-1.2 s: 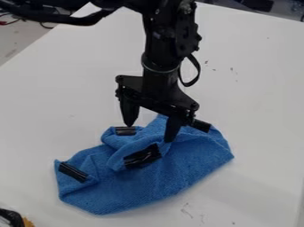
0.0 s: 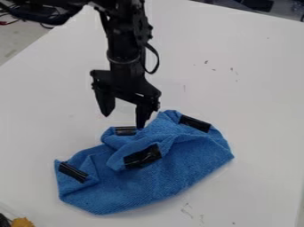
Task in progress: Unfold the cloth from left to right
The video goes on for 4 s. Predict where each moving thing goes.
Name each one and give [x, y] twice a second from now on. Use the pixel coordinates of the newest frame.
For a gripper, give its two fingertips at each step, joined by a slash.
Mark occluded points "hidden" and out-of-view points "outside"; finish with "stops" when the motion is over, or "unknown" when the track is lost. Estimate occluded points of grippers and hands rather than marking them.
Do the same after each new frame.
blue cloth with black tape: [143, 164] [143, 164] [143, 163] [144, 159] [142, 141] [134, 123] [127, 114] stops
black robot gripper: [106, 117]/[140, 129] [106, 133]/[139, 140] [112, 137]/[132, 142] [119, 132]/[130, 135] [116, 101]/[127, 105] [104, 81]/[115, 85] [94, 77]/[106, 82] [91, 82]/[110, 87] [85, 84]/[112, 88]

